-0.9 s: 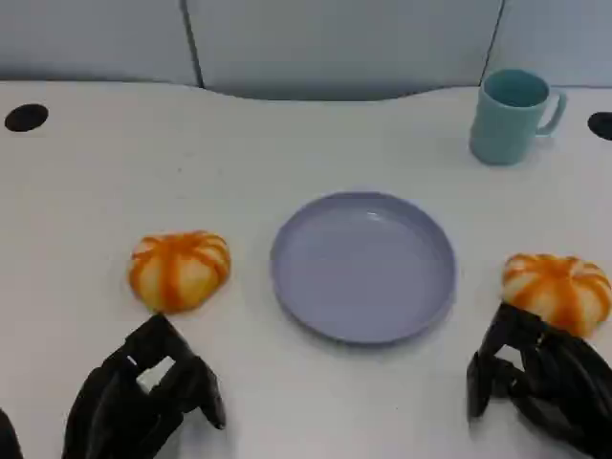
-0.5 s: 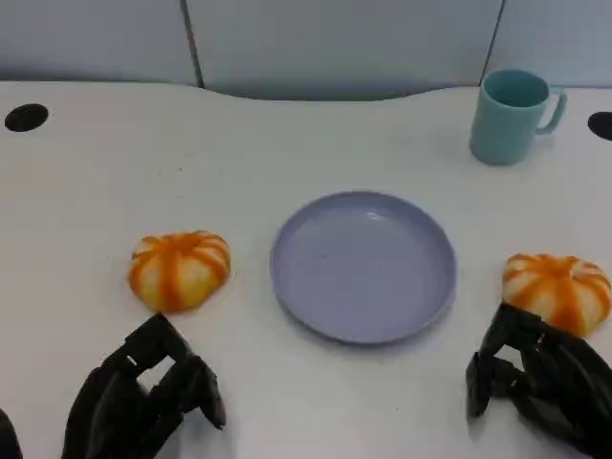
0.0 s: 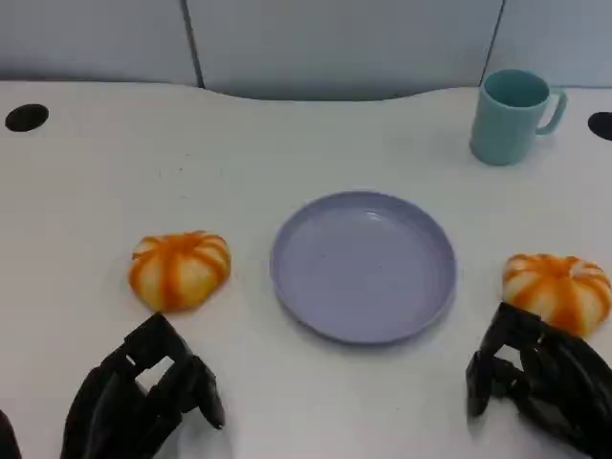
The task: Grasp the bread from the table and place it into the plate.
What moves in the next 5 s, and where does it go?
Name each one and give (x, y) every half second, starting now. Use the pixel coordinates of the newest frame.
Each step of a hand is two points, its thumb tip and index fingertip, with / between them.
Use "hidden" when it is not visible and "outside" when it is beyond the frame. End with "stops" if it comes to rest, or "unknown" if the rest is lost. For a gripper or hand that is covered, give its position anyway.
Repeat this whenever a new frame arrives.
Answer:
orange striped bread roll: (179, 272) (179, 272) (179, 272) (179, 272) (179, 272) (181, 270) (184, 267) (191, 268) (196, 268) (209, 226) (274, 190)
left black robot hand: (220, 426)/(198, 371) (217, 396)/(215, 346) (211, 372)/(223, 280) (199, 350)/(221, 234) (178, 324)/(213, 224) (167, 304)/(209, 229) (167, 292)/(207, 232) (174, 295)/(211, 236) (188, 303)/(211, 246) (202, 263)/(220, 204) (264, 230)/(287, 167)

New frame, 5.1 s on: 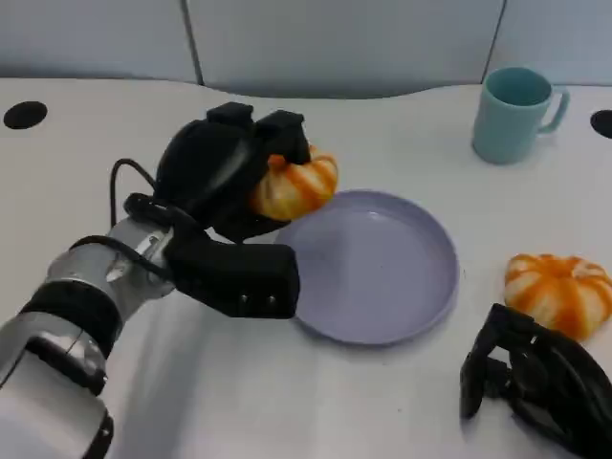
orange striped bread roll: (290, 184) (349, 212) (356, 247) (353, 259) (348, 270) stops
left black robot hand: (278, 225)/(303, 161) (332, 249)/(364, 192) (336, 277)/(376, 227) (337, 286)/(382, 229) (340, 283)/(389, 203) (347, 270)/(377, 169) (349, 262)/(372, 158) (326, 258)/(332, 171) (298, 253)/(282, 188) (254, 327)/(230, 271) (215, 401)/(187, 350)

